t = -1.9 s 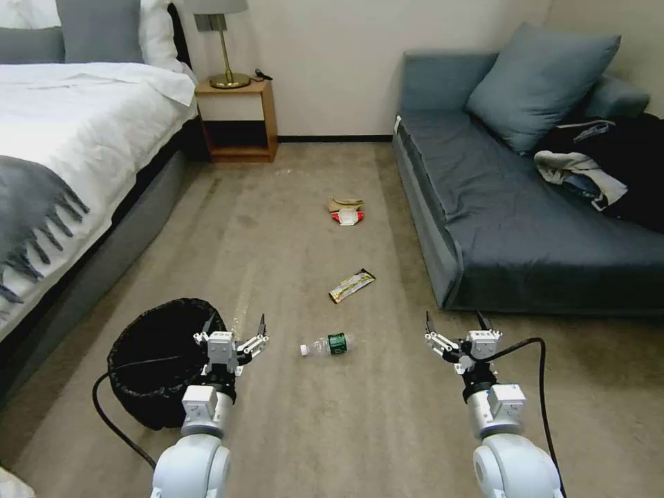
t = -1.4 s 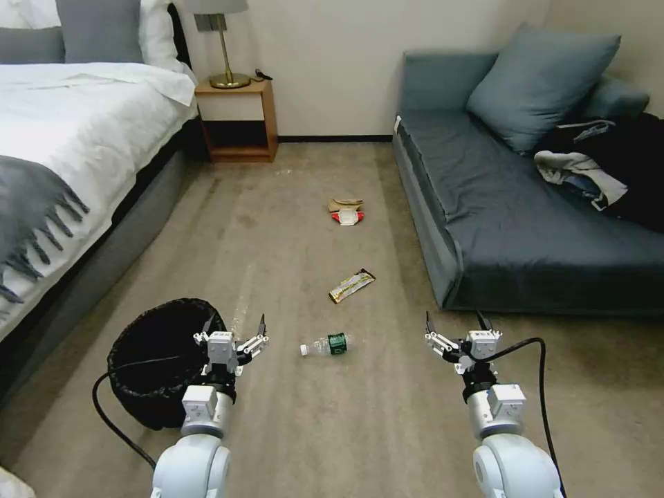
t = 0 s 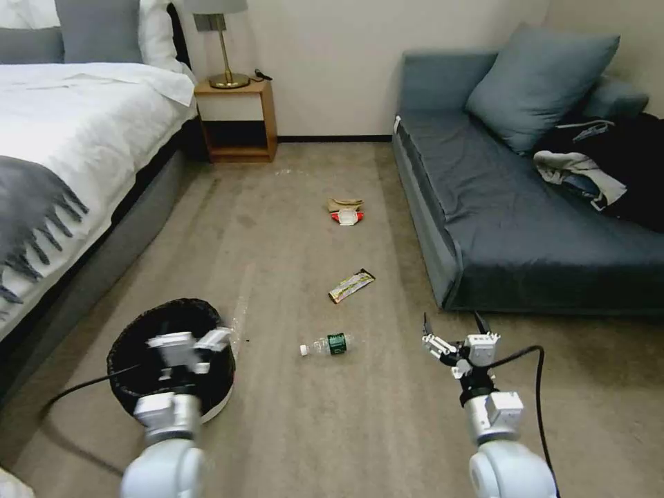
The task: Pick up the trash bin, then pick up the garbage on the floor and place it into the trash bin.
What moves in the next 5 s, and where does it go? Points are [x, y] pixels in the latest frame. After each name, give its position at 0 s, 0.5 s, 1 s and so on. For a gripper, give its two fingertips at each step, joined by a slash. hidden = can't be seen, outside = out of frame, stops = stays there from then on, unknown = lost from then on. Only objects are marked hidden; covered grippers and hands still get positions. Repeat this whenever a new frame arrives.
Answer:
plastic bottle with green label: [328, 345] [328, 345] [328, 345] [328, 345] [328, 345] [328, 345] [328, 345] [328, 345] [328, 345] [329, 355] [329, 373]
yellow and silver snack wrapper: [352, 285] [352, 285] [352, 285] [352, 285] [352, 285] [352, 285] [352, 285] [352, 285] [352, 285] [352, 292] [353, 304]
robot's left gripper: [164, 315]/[214, 307] [119, 323]/[175, 311] [119, 330]/[174, 314] [99, 386]/[140, 348] [111, 404]/[150, 366] [121, 395]/[145, 373] [131, 386]/[135, 383] [109, 354]/[112, 353] [115, 356]/[118, 355] stops
robot's right gripper: [474, 314]/[425, 315] [473, 322]/[421, 325] [471, 313]/[419, 322] [462, 320]/[413, 330] [461, 323]/[414, 335] [458, 323]/[411, 336] [456, 326]/[408, 339] [446, 320]/[398, 335] [451, 311]/[404, 326] stops

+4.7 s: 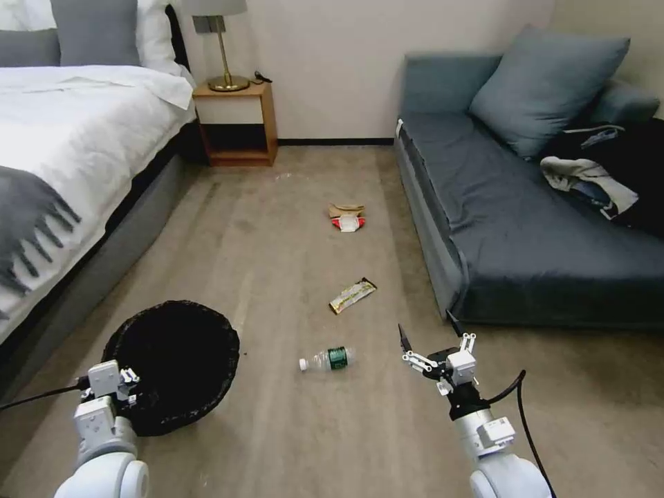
plastic bottle with green label: [329, 360] [329, 381] [329, 381] [329, 381] [329, 380] [330, 384] [285, 360] [229, 337] [192, 349] [188, 377] [188, 384]
yellow and silver snack wrapper: [353, 296] [354, 309] stops
robot's right gripper: [447, 313]/[400, 327] [445, 307]/[399, 324] [389, 325]/[363, 358] [346, 354]/[337, 392] [340, 356]/[339, 389] [344, 377]/[344, 390] [329, 335]/[325, 345] [251, 343]/[244, 354] [208, 354]/[199, 365] [227, 350]/[197, 378] [295, 297]/[259, 328]

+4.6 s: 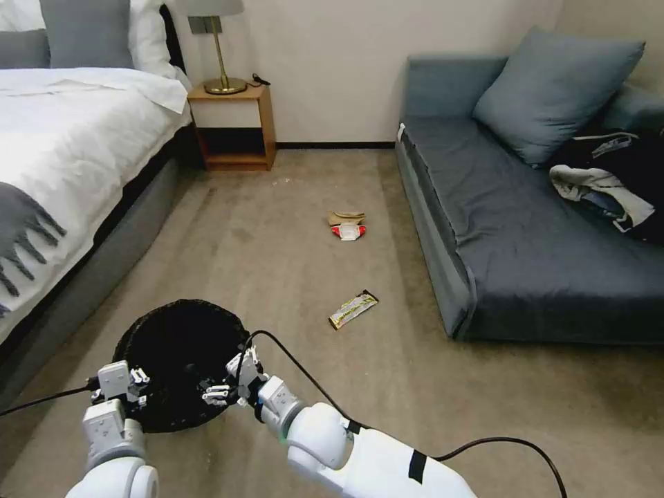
yellow and silver snack wrapper: [354, 309] [354, 309] [354, 309] [354, 309] [353, 323] [354, 350] [356, 379] [357, 397] stops
red and white packet: [349, 232] [349, 232] [349, 232] [349, 232] [348, 241] [348, 255] [349, 271] [349, 281] stops
crumpled brown paper bag: [347, 220] [347, 220] [347, 220] [347, 220] [346, 227] [346, 241] [346, 255] [347, 264] stops
robot's right gripper: [231, 346]/[197, 378] [329, 281]/[292, 309] [449, 290]/[400, 297] [481, 317]/[430, 318] [464, 316]/[415, 321] [458, 316]/[410, 321] [453, 317]/[406, 323] [432, 319]/[387, 327] [388, 359]/[351, 364] [383, 383]/[348, 385] [374, 392]/[346, 395]

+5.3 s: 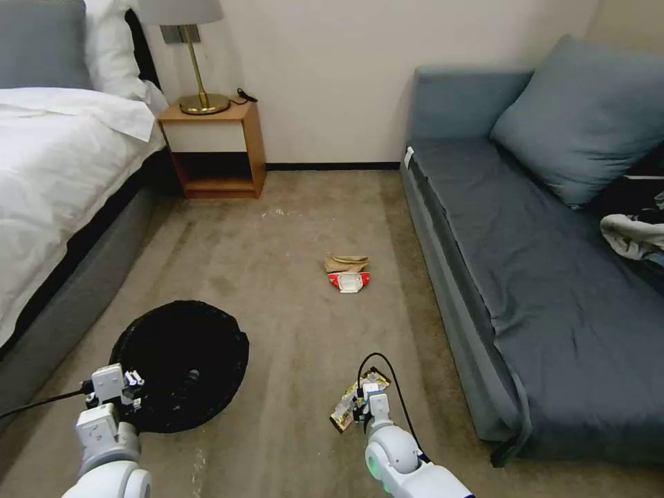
yellow and silver snack wrapper: [360, 399] [359, 394] [305, 362] [251, 329] [217, 331] [204, 347] [207, 363] stops
red and white packet: [349, 281] [349, 281] [349, 281] [349, 281] [349, 281] [349, 281] [349, 281] [349, 281] [349, 281] [349, 281] [351, 300]
crumpled brown paper bag: [347, 265] [347, 265] [347, 265] [347, 265] [347, 265] [347, 265] [347, 265] [347, 265] [347, 265] [347, 265] [348, 282]
robot's right gripper: [370, 395]/[355, 398] [361, 387]/[361, 387] [347, 348]/[346, 349] [264, 318]/[264, 318] [221, 333]/[221, 333] [209, 352]/[209, 352] [224, 336]/[203, 355] [277, 283]/[242, 314] [458, 278]/[411, 284] [501, 314]/[451, 319] [446, 318]/[403, 330]

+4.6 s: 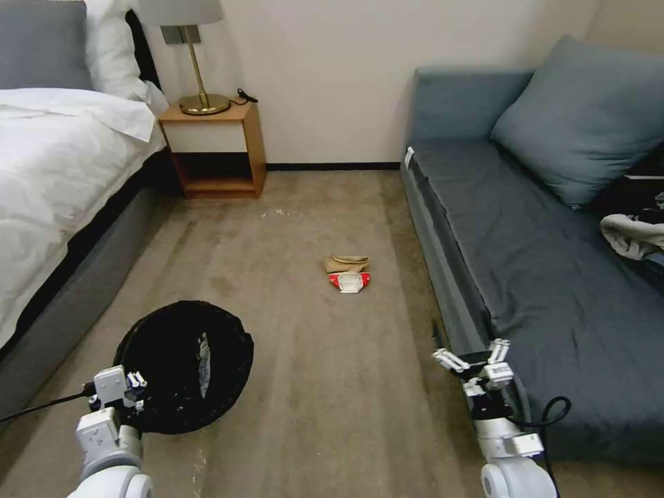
red and white packet: [349, 281] [351, 305] [354, 329] [357, 363] [358, 378] [358, 377] [358, 377] [350, 376] [331, 373] [251, 337] [207, 354]
crumpled brown paper bag: [347, 265] [348, 286] [350, 308] [353, 339] [354, 353] stops
robot's right gripper: [484, 315]/[436, 323] [446, 318]/[403, 329] [445, 318]/[402, 330] [445, 316]/[401, 327] [397, 324]/[363, 347] [374, 359]/[353, 387] [373, 364]/[359, 381] [367, 373]/[365, 376] [343, 375]/[343, 375] [267, 347]/[267, 347] [219, 362]/[219, 362]

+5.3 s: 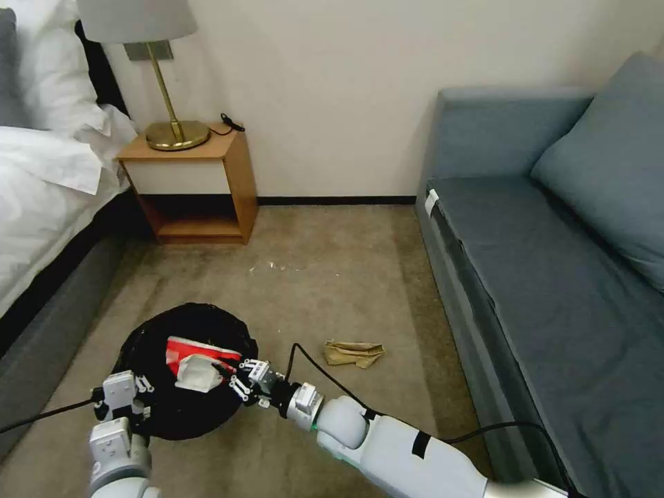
yellow and silver snack wrapper: hidden [215, 364] [202, 360] [199, 359] [199, 362] [199, 362] [199, 361] [200, 360] [201, 358] hidden hidden
red and white packet: [201, 363] [238, 375] [216, 378] [213, 379] [214, 382] [213, 382] [213, 382] [215, 380] [216, 378] [221, 376] [223, 379]
crumpled brown paper bag: [354, 354] [354, 354] [354, 354] [354, 354] [352, 351] [351, 333] [322, 317] [249, 305] [242, 328] [219, 354] [218, 354]
robot's right gripper: [220, 360]/[215, 367] [250, 323]/[228, 350] [337, 306]/[312, 333] [362, 328]/[345, 355] [362, 341]/[354, 354] [367, 336]/[367, 336] [338, 312]/[338, 312] [267, 310]/[267, 310] [258, 336]/[258, 336] [232, 358]/[232, 358] [236, 345]/[229, 358]

